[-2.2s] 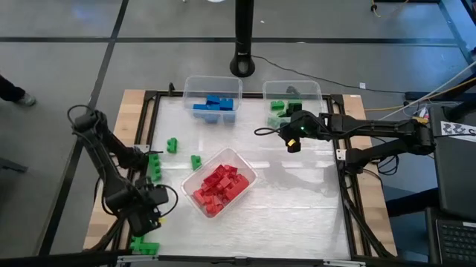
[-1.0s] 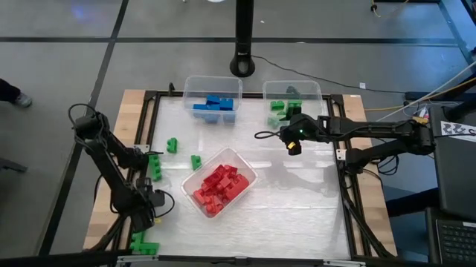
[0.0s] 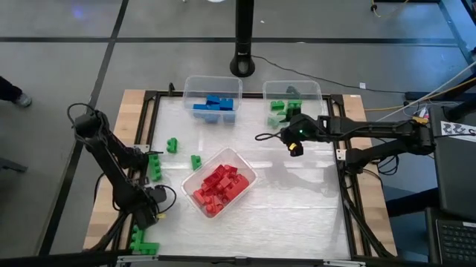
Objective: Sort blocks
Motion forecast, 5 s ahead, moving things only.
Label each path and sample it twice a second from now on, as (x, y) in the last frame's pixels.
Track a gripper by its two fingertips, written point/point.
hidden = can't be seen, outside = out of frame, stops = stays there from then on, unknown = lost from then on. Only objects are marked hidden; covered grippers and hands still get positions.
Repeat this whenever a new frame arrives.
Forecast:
small green block: (158, 191) (173, 197) (194, 185) (212, 176) (223, 173) (226, 172) (227, 172) (227, 172) (231, 163) (257, 133) (283, 104)
robot's left gripper: (151, 199)/(153, 207) (172, 206)/(174, 214) (197, 182)/(199, 191) (216, 170)/(218, 179) (228, 168)/(230, 176) (230, 165)/(232, 175) (230, 167)/(232, 177) (230, 168)/(232, 177) (224, 161)/(227, 176) (205, 155)/(209, 169) (196, 157)/(201, 169)
robot's right gripper: (281, 139)/(280, 122) (279, 142)/(277, 124) (263, 155)/(258, 136) (241, 174)/(238, 158) (234, 175)/(236, 163) (226, 176)/(228, 164) (218, 172)/(219, 161) (218, 172)/(219, 163) (218, 167)/(220, 157) (237, 146)/(237, 135) (279, 110)/(281, 95)

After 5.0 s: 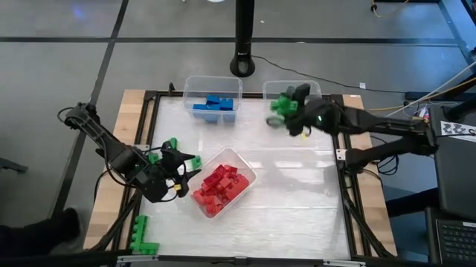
small green block: (283, 104) (292, 96) (286, 107) (283, 108) stops
robot's left gripper: (196, 157)/(201, 169) (196, 157)/(201, 170) (196, 157)/(201, 169) (191, 168)/(196, 180) (163, 203)/(169, 212) (144, 220)/(154, 227) (142, 224)/(153, 230) (135, 225)/(147, 230) (139, 222)/(150, 228) (136, 224)/(146, 230) (138, 220)/(148, 226)
robot's right gripper: (279, 110)/(281, 95) (289, 100)/(293, 86) (288, 104)/(293, 86) (288, 110)/(292, 91) (283, 130)/(282, 111) (278, 151)/(275, 133) (275, 157)/(271, 138) stops

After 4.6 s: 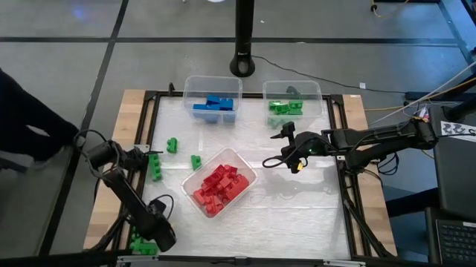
long green block: (138, 233) (141, 234) hidden hidden (148, 208) hidden hidden hidden (185, 198) (204, 195) (214, 190)
robot's left gripper: (136, 223)/(146, 230) (138, 221)/(147, 226) (142, 210)/(147, 214) (150, 201)/(155, 205) (146, 205)/(154, 210) (147, 203)/(153, 208) (151, 203)/(152, 203) (167, 198)/(167, 198) (189, 190)/(189, 190) (209, 189)/(209, 189) (221, 178)/(222, 179)
robot's right gripper: (275, 157)/(271, 138) (275, 157)/(271, 139) (275, 158)/(270, 139) (275, 157)/(271, 139) (275, 157)/(271, 139) (275, 157)/(271, 139) (275, 157)/(271, 139) (273, 157)/(270, 138) (263, 168)/(257, 148) (240, 185)/(232, 164) (226, 194)/(217, 174)

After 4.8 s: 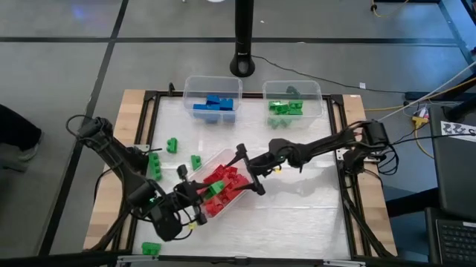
long green block: (213, 191) (217, 189) (221, 187) (227, 175) (252, 131) (277, 98) (283, 98) (280, 107) stops
robot's left gripper: (217, 183)/(217, 183) (226, 176)/(226, 177) (226, 177)/(226, 178) (219, 173)/(223, 185) (197, 169)/(201, 182) (188, 162)/(193, 172) (186, 166)/(192, 175) (175, 186)/(180, 195) (166, 230)/(169, 239) (153, 246)/(156, 256) (148, 243)/(150, 253)
robot's right gripper: (232, 190)/(223, 169) (219, 197)/(209, 175) (215, 192)/(211, 185) (216, 187)/(212, 179) (235, 135)/(234, 127) (285, 99)/(286, 92) (289, 103)/(293, 90) (287, 110)/(291, 92) (279, 143)/(277, 124) (276, 169)/(273, 150) (275, 168)/(274, 150)

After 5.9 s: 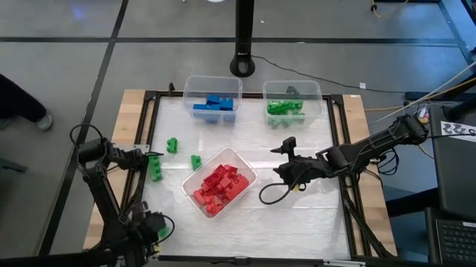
medium green block: (160, 233) (160, 233) (160, 233) hidden hidden hidden hidden hidden hidden (205, 204) (222, 196)
robot's left gripper: (155, 221)/(158, 230) (161, 223)/(164, 233) (169, 220)/(173, 230) (166, 221)/(170, 239) (163, 225)/(166, 246) (162, 223)/(164, 244) (160, 220)/(161, 236) (163, 226)/(164, 234) (182, 214)/(184, 222) (208, 201)/(210, 211) (224, 189)/(225, 198)
robot's right gripper: (273, 169)/(271, 152) (273, 169)/(271, 151) (274, 169)/(271, 152) (273, 169)/(271, 152) (273, 169)/(270, 152) (273, 169)/(271, 152) (273, 169)/(271, 152) (273, 171)/(270, 153) (265, 177)/(261, 159) (256, 188)/(250, 169) (248, 194)/(239, 176)

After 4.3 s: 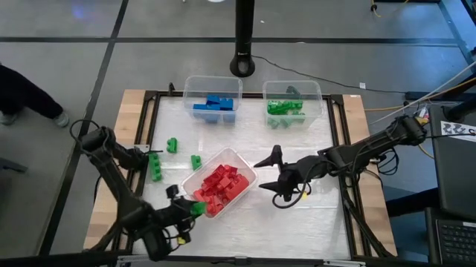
medium green block: (197, 208) (218, 197) (228, 193) (235, 190) (237, 189) (237, 189) (237, 171) (258, 131) (289, 96) (291, 94) (283, 101)
robot's left gripper: (198, 204)/(200, 213) (219, 192)/(221, 201) (229, 187)/(230, 196) (236, 183)/(235, 192) (239, 181)/(238, 190) (239, 179)/(237, 191) (230, 176)/(230, 191) (207, 170)/(208, 185) (192, 159)/(197, 172) (181, 151)/(190, 160) (170, 140)/(182, 145)
robot's right gripper: (259, 186)/(254, 167) (250, 193)/(241, 173) (244, 198)/(234, 180) (246, 204)/(234, 187) (243, 200)/(237, 191) (239, 194)/(239, 193) (240, 186)/(240, 185) (254, 144)/(254, 144) (290, 97)/(290, 96) (288, 103)/(289, 97) (289, 107)/(292, 93)

